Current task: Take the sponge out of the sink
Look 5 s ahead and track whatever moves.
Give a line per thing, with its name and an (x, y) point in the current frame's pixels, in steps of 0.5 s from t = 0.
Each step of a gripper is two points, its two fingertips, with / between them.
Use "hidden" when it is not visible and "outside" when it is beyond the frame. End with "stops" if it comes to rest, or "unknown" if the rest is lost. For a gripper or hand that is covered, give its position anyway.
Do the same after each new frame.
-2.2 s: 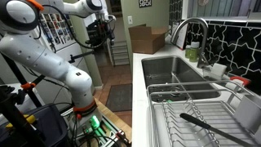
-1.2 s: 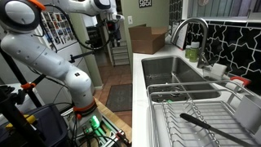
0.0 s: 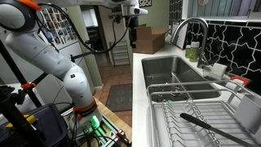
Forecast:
gripper: (134, 49)/(132, 47) (152, 68)/(152, 64) (156, 75)/(157, 70) (156, 78)/(158, 72) (159, 91)/(165, 86) (161, 96)/(168, 92) (163, 98)/(169, 93) (166, 102)/(173, 97) (169, 105)/(176, 101) (172, 106)/(176, 103) (174, 105)/(174, 104)

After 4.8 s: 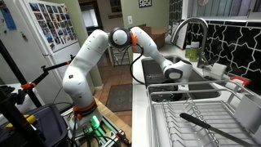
green sponge: hidden hidden hidden (172, 96) (165, 84) (157, 75) (147, 78) (141, 81) (140, 82) stops
gripper: (173, 105)/(175, 104) (174, 105)/(174, 104) (173, 102)/(173, 102) (172, 94)/(173, 94) (170, 82)/(170, 82) (155, 72)/(156, 72) (142, 75)/(143, 75) (140, 79)/(140, 79) (140, 80)/(142, 78) (142, 79)/(145, 73) (142, 78)/(145, 73)

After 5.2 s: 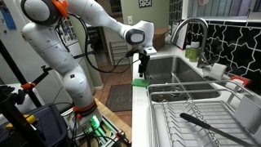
green sponge: (140, 83) (140, 83) (140, 83) (140, 83) (140, 81) (140, 77) (140, 74) (139, 71) (139, 71) (140, 73) (140, 77)
gripper: (141, 77)/(144, 72) (140, 77)/(141, 74) (138, 81)/(138, 81) (137, 83)/(137, 82) (137, 81)/(137, 81) (137, 77)/(137, 77) (137, 74)/(137, 73) (137, 72)/(137, 71) (137, 71)/(137, 71) (137, 74)/(137, 73) (137, 78)/(137, 78)

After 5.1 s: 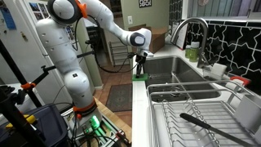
green sponge: (140, 77) (140, 82) (139, 86) (139, 87) (139, 83) (140, 78) (140, 74) stops
gripper: (137, 78)/(137, 78) (137, 82)/(137, 82) (136, 87)/(137, 87) (136, 88)/(136, 88) (136, 84)/(136, 84) (137, 79)/(137, 78) (137, 75)/(137, 74) (137, 73)/(137, 72) (137, 72)/(137, 71) (139, 66)/(138, 65) (140, 53)/(139, 50)

